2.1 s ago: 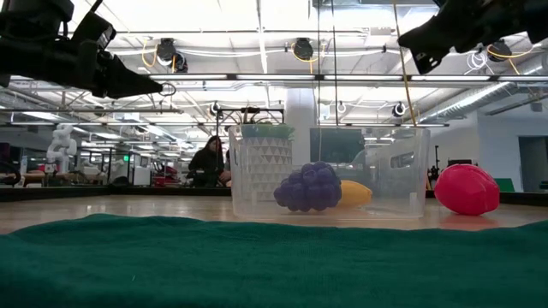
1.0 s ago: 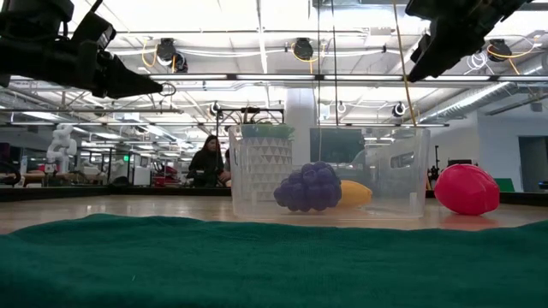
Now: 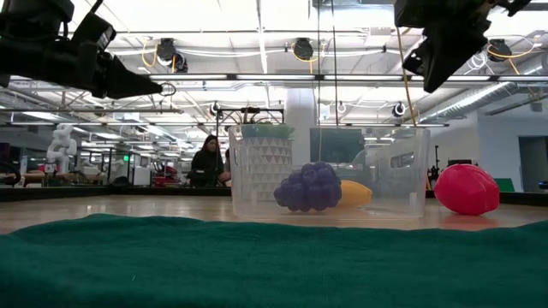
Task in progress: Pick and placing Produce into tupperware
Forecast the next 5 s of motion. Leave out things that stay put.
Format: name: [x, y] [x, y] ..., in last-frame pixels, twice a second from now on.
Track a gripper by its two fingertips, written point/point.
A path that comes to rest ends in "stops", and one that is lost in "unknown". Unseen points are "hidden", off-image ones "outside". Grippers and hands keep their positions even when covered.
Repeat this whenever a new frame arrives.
robot's left gripper: [163, 89]/[163, 89] [163, 90]/[163, 90] [163, 90]/[163, 90] [163, 89]/[163, 88] [162, 98]/[161, 98] [162, 96]/[162, 96] [161, 98]/[161, 98] [160, 101]/[160, 101] [159, 106]/[159, 106] stops
robot's right gripper: [425, 83]/[425, 83] [427, 89]/[427, 89] [430, 90]/[430, 90] [448, 119]/[448, 119] [433, 121]/[433, 121] [457, 119]/[457, 119] [443, 113]/[442, 112] [441, 127]/[440, 127] [462, 142]/[435, 140] [477, 144]/[421, 139] [482, 160]/[425, 155]

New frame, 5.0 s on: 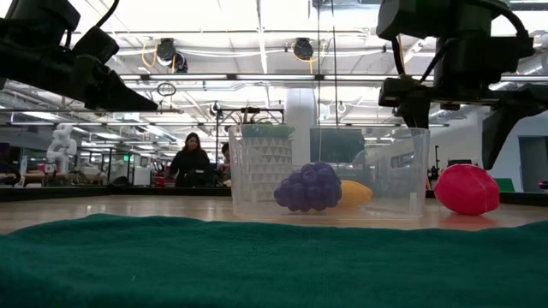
red plastic fruit: [467, 190] [467, 190] [464, 190] [468, 190] [462, 190] [461, 190] [456, 189] [446, 182] [444, 173] [447, 163] [449, 148]
robot's right gripper: [482, 160]/[425, 155] [489, 169]/[437, 163] [483, 169]/[433, 160] [494, 181]/[443, 177] [491, 183]/[437, 178] [492, 192]/[436, 187] [480, 191]/[434, 186] [469, 187]/[424, 181] [459, 167]/[414, 158] [462, 166]/[416, 158] [472, 148]/[420, 142]

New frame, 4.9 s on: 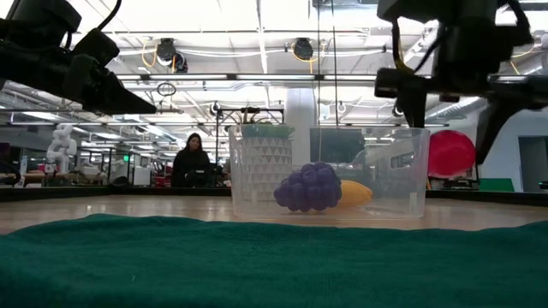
red plastic fruit: [450, 154] [450, 137] [453, 137] [454, 131] [448, 117] [446, 108] [445, 97] [441, 81] [441, 81] [425, 58] [400, 42]
robot's right gripper: [472, 156]/[421, 150] [474, 138]/[423, 138] [469, 132]/[425, 139] [467, 129]/[427, 139] [467, 113]/[429, 125] [458, 99]/[422, 113] [456, 97]/[425, 113] [444, 66]/[418, 88] [444, 66]/[418, 89] [434, 53]/[411, 78] [392, 23]/[375, 51]

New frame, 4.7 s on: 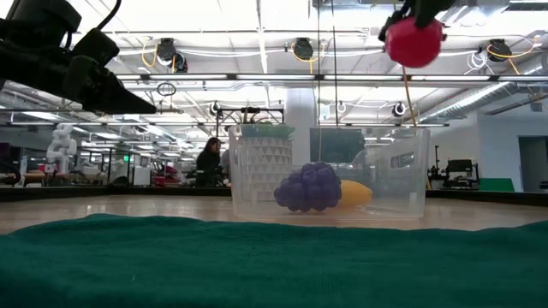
red plastic fruit: [414, 43] [391, 41] [368, 39] [351, 38] [347, 68] [356, 92] [363, 113] [365, 124] [362, 129] [357, 128] [363, 133]
robot's right gripper: [415, 25]/[395, 54] [384, 30]/[367, 57] [369, 25]/[354, 53] [350, 24]/[338, 51] [350, 59]/[334, 81] [370, 93]/[340, 108] [371, 105]/[335, 115] [360, 102]/[326, 112] [380, 128]/[340, 133] [372, 124]/[334, 130] [385, 135]/[344, 139]

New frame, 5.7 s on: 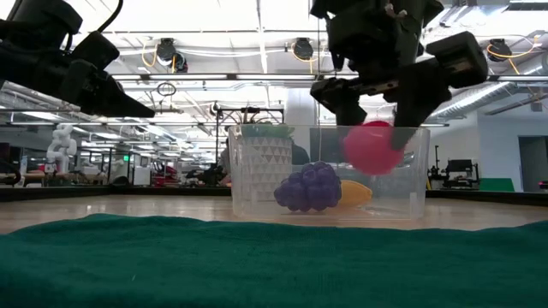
red plastic fruit: [373, 148] [371, 123] [370, 142] [368, 153] [364, 151] [374, 169] [379, 182] [380, 182] stops
clear plastic container: [329, 172] [334, 172] [334, 172] [334, 172] [336, 172] [336, 172] [350, 172] stops
purple plastic grapes: [309, 187] [314, 188] [314, 188] [314, 188] [315, 188] [312, 188] [319, 188] [322, 187] [328, 187] stops
robot's right gripper: [392, 146]/[349, 149] [389, 121]/[348, 129] [390, 161]/[348, 166] [385, 153]/[343, 160] [387, 154]/[341, 158] [397, 171]/[350, 172] [405, 187]/[355, 186] [406, 187]/[356, 186] [403, 189]/[352, 185] [406, 188]/[354, 185] [417, 198]/[364, 195]

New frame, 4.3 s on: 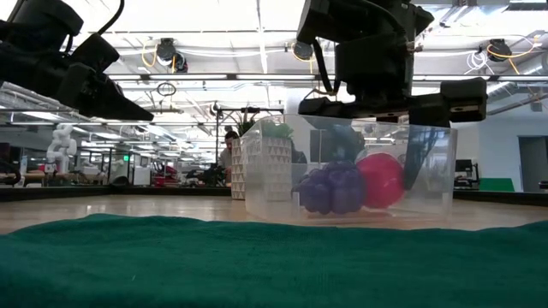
red plastic fruit: [378, 181] [383, 181] [384, 181] [384, 181] [385, 181] [389, 176] [386, 183] stops
clear plastic container: [349, 169] [352, 169] [354, 168] [355, 166] [355, 163] [356, 154] [353, 171] stops
purple plastic grapes: [330, 188] [329, 186] [328, 184] [328, 183] [332, 179] [344, 171] [349, 187] stops
robot's right gripper: [402, 189]/[352, 184] [413, 193]/[360, 190] [418, 199]/[362, 195] [419, 201]/[363, 197] [412, 195]/[358, 191] [416, 195]/[356, 190] [407, 182]/[351, 177] [388, 157]/[337, 153] [365, 120]/[326, 115] [361, 82]/[329, 80] [367, 100]/[339, 96]

